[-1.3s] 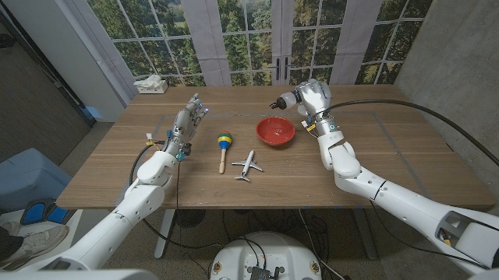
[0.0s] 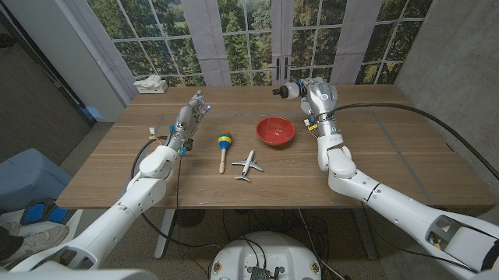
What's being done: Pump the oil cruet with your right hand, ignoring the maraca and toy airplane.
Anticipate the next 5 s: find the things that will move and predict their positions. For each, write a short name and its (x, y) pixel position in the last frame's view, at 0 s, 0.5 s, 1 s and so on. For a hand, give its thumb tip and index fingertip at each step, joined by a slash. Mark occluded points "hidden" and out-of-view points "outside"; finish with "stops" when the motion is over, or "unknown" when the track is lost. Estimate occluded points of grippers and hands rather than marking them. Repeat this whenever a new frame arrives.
white oil cruet with black cap: (301, 89) (303, 88) (306, 88) (310, 90) (313, 94) (317, 99) (321, 106) (323, 112) (326, 120) (328, 126) (330, 133)
left robot hand: (200, 91)/(203, 102) (201, 90)/(204, 101) (202, 90)/(205, 101) (202, 89)/(206, 100) (203, 88)/(207, 99) (204, 88)/(208, 99) (206, 88)/(209, 99) (208, 89)/(210, 100) (211, 89)/(214, 100) stops
right robot hand: (304, 98)/(299, 82) (305, 96)/(303, 80) (307, 97)/(307, 80) (308, 100)/(314, 83) (310, 104)/(320, 88) (313, 108)/(325, 94) (316, 113)/(329, 101) (318, 119)/(332, 108) (320, 126)/(334, 116) (322, 132)/(336, 124) (324, 138)/(339, 132)

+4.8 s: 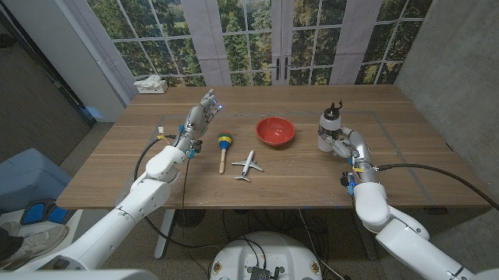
white oil cruet with black cap: (329, 130) (330, 137) (331, 141) (331, 144) stops
right robot hand: (323, 135)/(338, 128) (325, 142)/(339, 136) (326, 147)/(340, 141) (327, 150)/(341, 143) (327, 151)/(341, 144) (327, 153)/(342, 144) (327, 152)/(344, 143) (327, 142)/(345, 138) (331, 132)/(344, 130) (339, 120)/(342, 120) (350, 107)/(342, 111)

